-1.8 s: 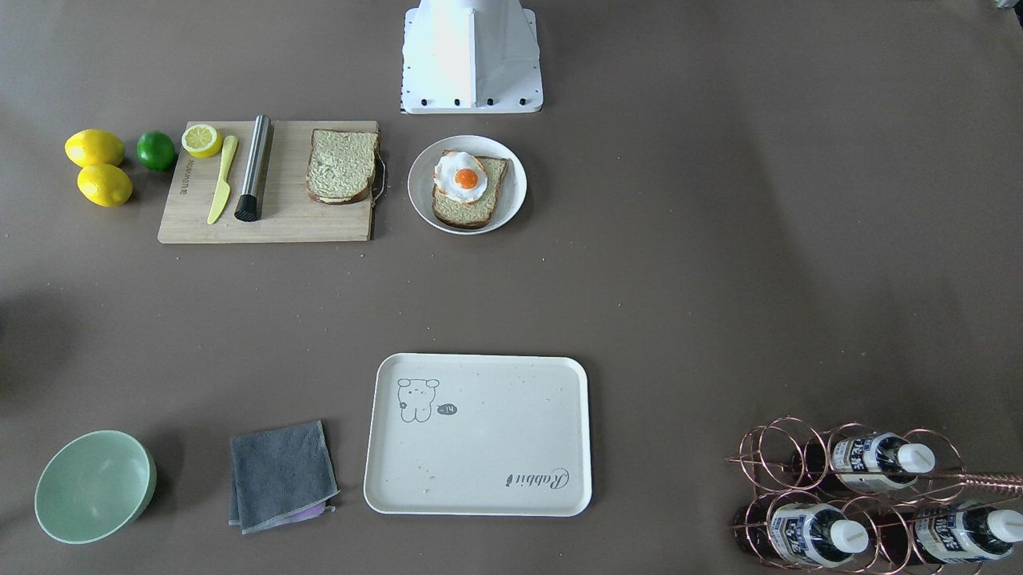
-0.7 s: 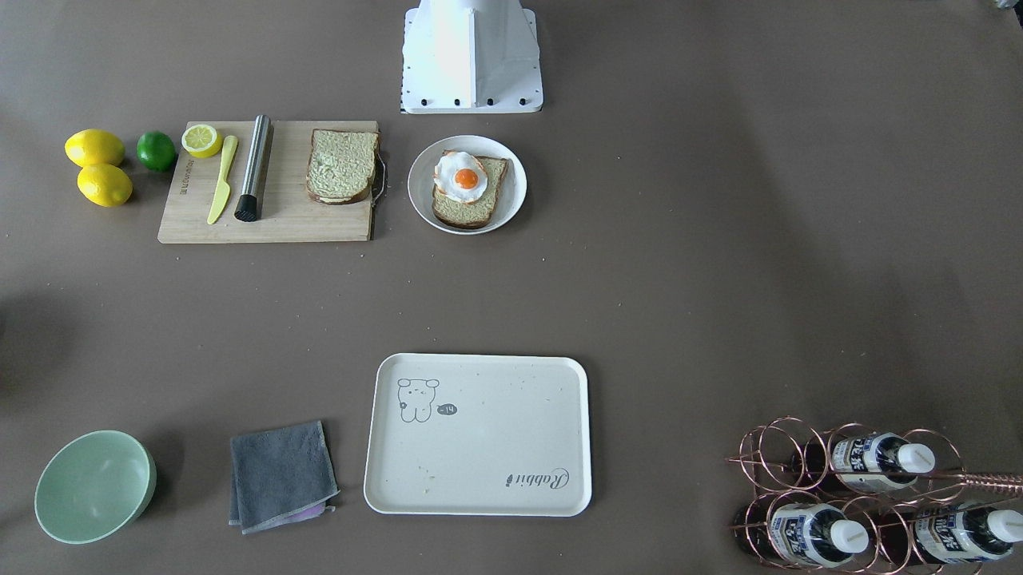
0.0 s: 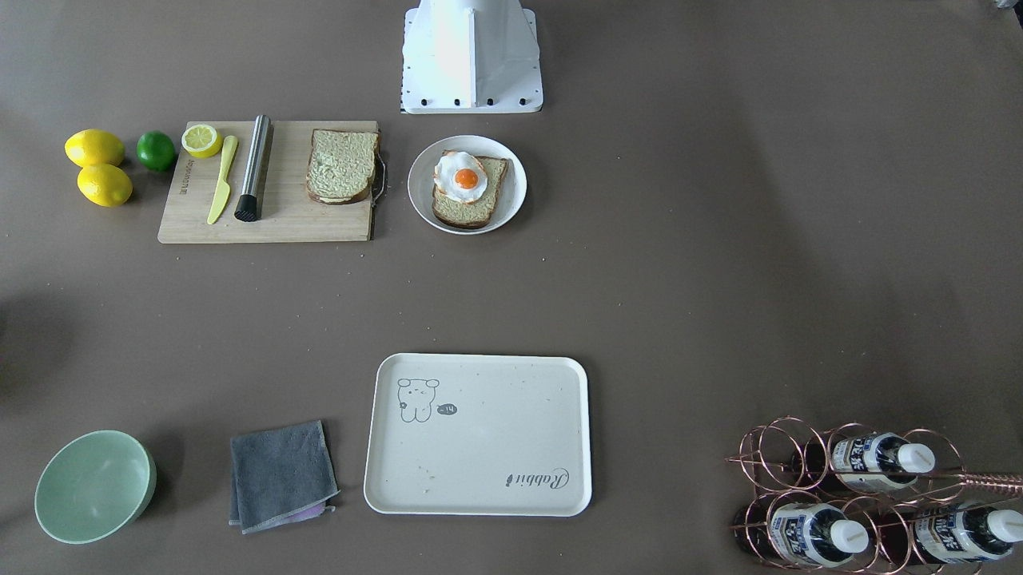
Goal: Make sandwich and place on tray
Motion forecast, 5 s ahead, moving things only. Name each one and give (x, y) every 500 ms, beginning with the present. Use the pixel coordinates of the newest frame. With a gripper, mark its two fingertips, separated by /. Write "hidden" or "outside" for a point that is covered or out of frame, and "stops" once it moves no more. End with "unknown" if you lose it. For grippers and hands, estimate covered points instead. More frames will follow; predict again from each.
robot's left gripper: outside outside outside outside outside/(967, 213) (868, 242)/(807, 227) (702, 233)/(646, 220) (647, 223)/(593, 209) stops
robot's right gripper: outside outside outside outside outside (100, 209)/(44, 221) (233, 187)/(183, 192) (297, 156)/(249, 161) (318, 144)/(277, 148) (324, 144)/(300, 147) (330, 149)/(311, 151)

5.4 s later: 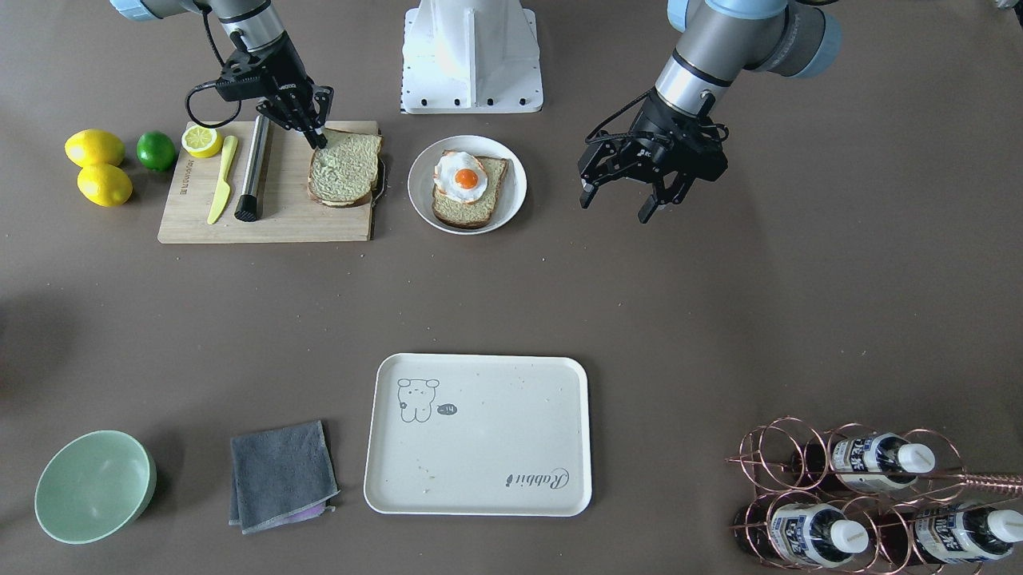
plain bread slice: (344, 168) (377, 166) (411, 164) (445, 163) (453, 165) (462, 167) (470, 169) (469, 172) stops
robot's right gripper: (322, 147)/(320, 147) (320, 137)/(319, 137) (353, 124)/(352, 124) (425, 136)/(423, 136) (440, 146)/(439, 146) (445, 144)/(443, 144) (449, 144)/(447, 144) (447, 151)/(445, 152) (446, 151)/(444, 152) (444, 151)/(443, 151) (455, 151)/(430, 155)

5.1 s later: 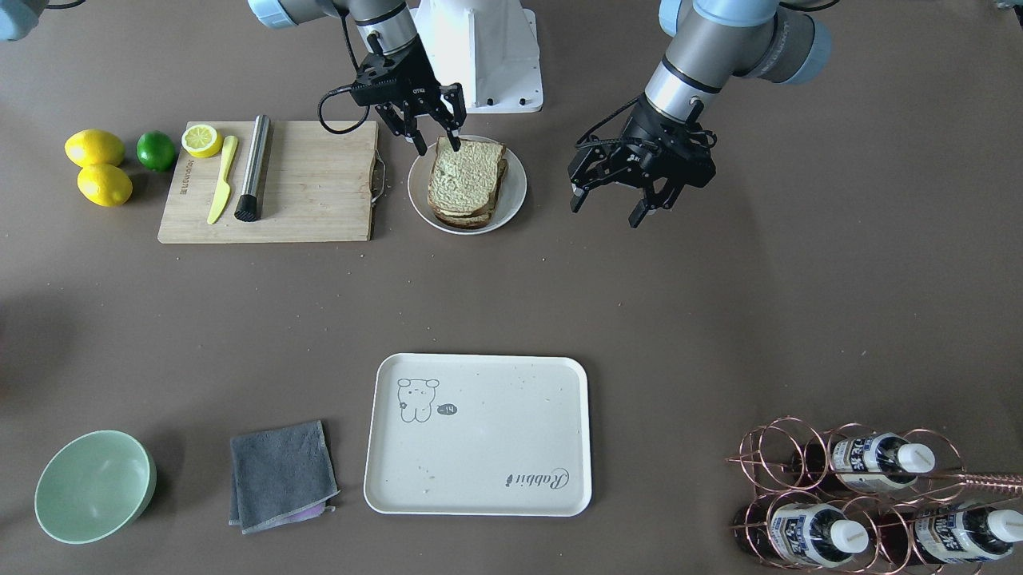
robot's left gripper: (630, 225)/(576, 210) (626, 223)/(572, 209) (606, 210)/(556, 201) (572, 189)/(529, 183) (546, 187)/(523, 184) (539, 192)/(517, 190) (534, 189)/(512, 186) (531, 189)/(513, 186) (528, 188)/(516, 186) stops
robot's right gripper: (457, 151)/(426, 155) (436, 176)/(386, 180) (348, 221)/(287, 223) (231, 239)/(160, 246) (159, 238)/(83, 248) (155, 241)/(79, 250) stops

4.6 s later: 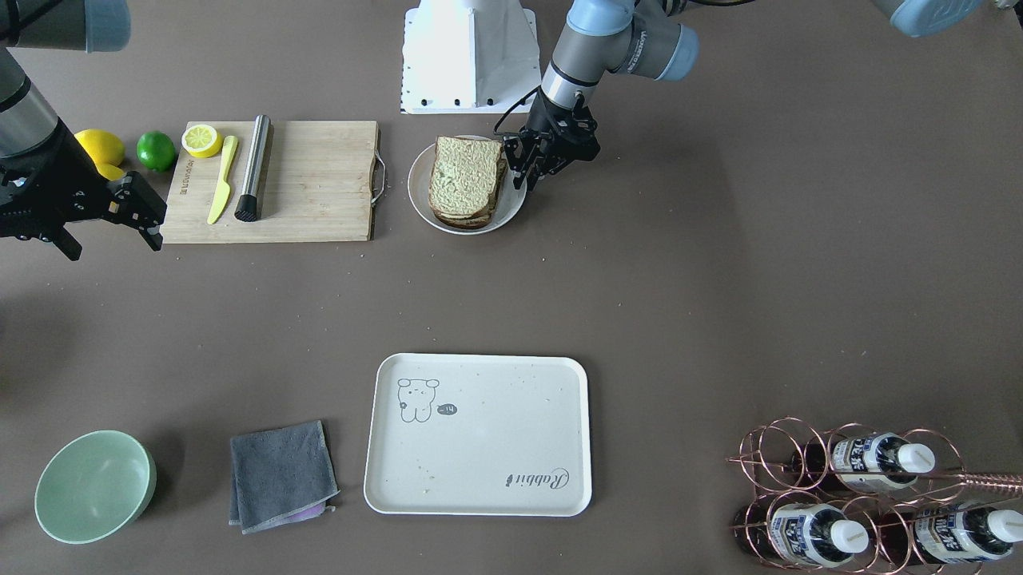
plain bread slice: (465, 177) (461, 188) (457, 199) (460, 257) (468, 346) (470, 398) (466, 417) (462, 435) (460, 444) stops
round white plate: (467, 184) (464, 194) (461, 205) (466, 262) (474, 349) (476, 398) (472, 414) (468, 430) stops
bread slice with egg topping: (468, 188) (465, 199) (462, 210) (466, 267) (474, 355) (476, 404) (472, 420) (468, 435) stops
robot's left gripper: (527, 189)/(519, 188) (520, 187)/(519, 187) (517, 196)/(515, 196) (538, 237)/(536, 237) (547, 329)/(545, 329) (553, 418)/(552, 418) (543, 429)/(541, 429) (553, 426)/(514, 425) (586, 377)/(524, 370) (680, 297)/(616, 284) (894, 254)/(825, 236)
robot's right gripper: (158, 246)/(82, 255) (156, 247)/(80, 256) (137, 247)/(60, 255) (112, 238)/(37, 244) (56, 233)/outside (29, 236)/outside (19, 240)/outside (5, 245)/outside outside outside outside

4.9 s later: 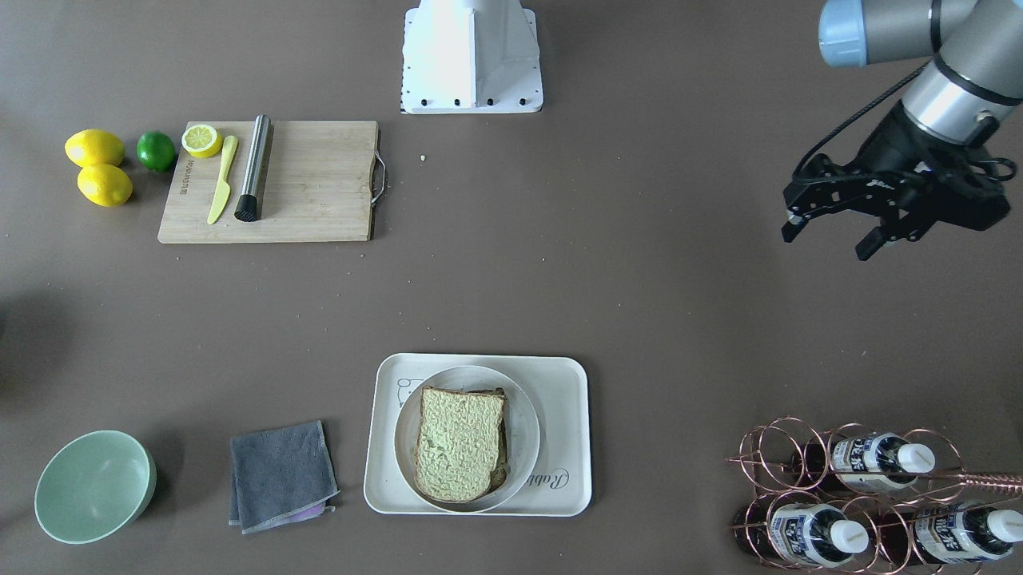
robot's left gripper: (856, 256)/(787, 238) outside/(996, 221) outside outside outside outside outside outside outside stops

